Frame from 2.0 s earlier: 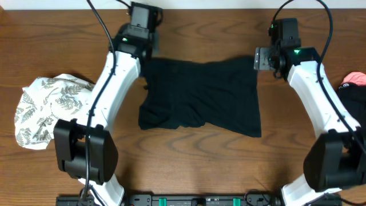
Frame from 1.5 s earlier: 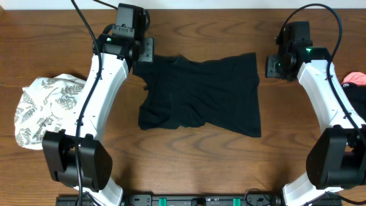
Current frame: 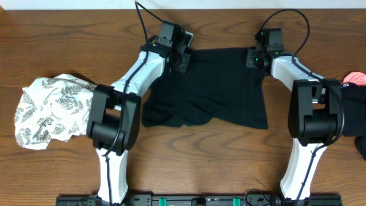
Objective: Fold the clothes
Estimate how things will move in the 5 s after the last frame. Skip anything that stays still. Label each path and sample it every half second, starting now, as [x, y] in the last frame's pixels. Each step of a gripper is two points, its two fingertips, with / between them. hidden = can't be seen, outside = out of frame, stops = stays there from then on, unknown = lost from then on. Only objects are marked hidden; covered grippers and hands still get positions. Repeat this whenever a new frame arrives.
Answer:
black shirt: [208, 88] [221, 81] [220, 80] [219, 80] [219, 80] [217, 81] [214, 83] [212, 84] stops
robot's left gripper: [184, 61]/[186, 62] [179, 60]/[182, 61] [162, 69]/[170, 71] [159, 105]/[168, 106] [163, 107]/[165, 107] [162, 105]/[164, 106] [150, 104]/[151, 104] [145, 103]/[150, 103] [151, 98]/[161, 100] [158, 107]/[160, 108] [155, 116]/[156, 116]
robot's right gripper: [253, 58]/[253, 58] [270, 57]/[270, 57] [267, 50]/[286, 53] [256, 91]/[273, 94] [252, 109]/[252, 109] [252, 119]/[252, 119] [273, 132]/[273, 132] [275, 111]/[275, 111] [253, 104]/[265, 107] [247, 117]/[247, 117] [279, 130]/[279, 130]

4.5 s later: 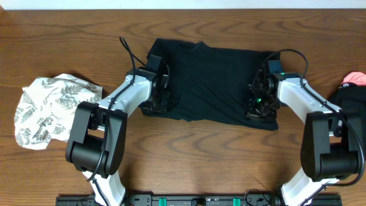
robot's left gripper: [158, 107]/[160, 108] [155, 116]/[156, 116] [153, 115]/[155, 116] [143, 80]/[156, 83] [146, 85]/[159, 87] [191, 98]/[201, 102] [199, 106]/[208, 112] [197, 102]/[207, 107] [205, 76]/[214, 81] [218, 69]/[226, 75] [219, 76]/[225, 81]
robot's right gripper: [247, 117]/[247, 117] [279, 130]/[279, 130] [284, 125]/[284, 125] [281, 82]/[303, 92] [283, 73]/[286, 75] [269, 62]/[269, 62] [278, 57]/[278, 57] [272, 65]/[273, 65] [275, 86]/[275, 86] [267, 113]/[267, 113] [266, 117]/[266, 117]

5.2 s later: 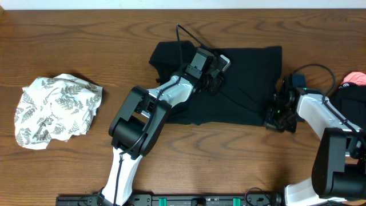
black shirt: [217, 85] [217, 85] [217, 85] [217, 86] [218, 91] [218, 91] [218, 91] [217, 91] [217, 92] [215, 93] [214, 93]
robot's left gripper: [219, 77]/[225, 82] [218, 80]/[223, 84] [218, 73]/[225, 78] [218, 73]/[225, 79] [219, 73]/[225, 78] [222, 98]/[227, 101] [238, 110]/[243, 114] [229, 116]/[233, 119] [228, 120]/[231, 122] [217, 95]/[227, 101] [151, 85]/[166, 87]
robot's right gripper: [268, 128]/[268, 128] [265, 137]/[265, 137] [260, 113]/[260, 113] [259, 121]/[259, 121] [255, 130]/[255, 130] [264, 96]/[265, 96] [260, 90]/[260, 90] [260, 90]/[260, 90] [282, 84]/[282, 84] [276, 71]/[283, 74] [262, 84]/[276, 90]

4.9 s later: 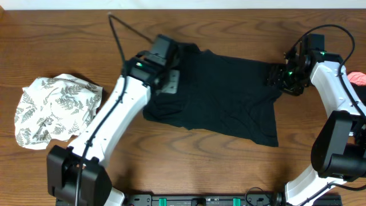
robot's left gripper: [158, 80]/[172, 83] [143, 108]/[157, 109] [146, 119]/[160, 120] [154, 117]/[155, 117] [153, 116]/[154, 116] [153, 116]/[154, 116] [153, 116]/[154, 116] [153, 116]/[154, 116] [153, 117]/[154, 117] [151, 106]/[152, 106] [148, 112]/[149, 112]
robot's right gripper: [264, 83]/[279, 89] [244, 101]/[257, 106] [245, 115]/[261, 119] [248, 119]/[265, 123] [251, 124]/[270, 128] [252, 140]/[267, 145] [250, 141]/[262, 146] [245, 123]/[252, 127] [253, 132]/[253, 132] [278, 118]/[278, 118] [275, 114]/[275, 114]

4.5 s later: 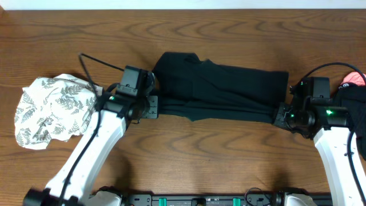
black shirt: [217, 90] [217, 91] [217, 91] [216, 91] [215, 89] [215, 89] [215, 89] [215, 89] [214, 90] [240, 92] [260, 93]
robot's left gripper: [151, 106]/[152, 106] [148, 112]/[149, 112] [149, 90]/[149, 90] [155, 75]/[156, 75] [145, 71]/[160, 73] [152, 82]/[169, 86] [157, 85]/[173, 89] [156, 88]/[172, 92] [156, 88]/[172, 92] [156, 88]/[172, 92] [155, 83]/[172, 86]
robot's right gripper: [278, 118]/[278, 118] [275, 114]/[275, 114] [277, 91]/[277, 91] [266, 81]/[266, 81] [259, 75]/[270, 78] [259, 85]/[277, 93] [276, 82]/[295, 93] [265, 77]/[280, 86] [259, 89]/[263, 91] [287, 103]/[287, 103] [316, 78]/[316, 78]

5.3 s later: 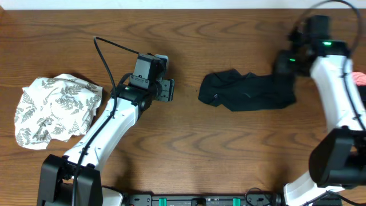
black shirt: [250, 90] [236, 89] [233, 88] stops
robot's left gripper: [155, 82]/[172, 86] [155, 82]/[172, 86] [155, 82]/[172, 85] [155, 82]/[172, 86] [155, 82]/[172, 86] [155, 82]/[172, 86] [187, 76]/[203, 82] [210, 93]/[221, 99] [204, 93]/[216, 99] stops
robot's right gripper: [277, 66]/[277, 66] [230, 75]/[230, 75] [209, 82]/[218, 81] [213, 79]/[218, 78] [228, 81]/[228, 81] [202, 83]/[202, 83] [241, 66]/[243, 66] [253, 73]/[273, 79] [261, 79]/[279, 85] [251, 83]/[264, 89] [247, 82]/[254, 84]

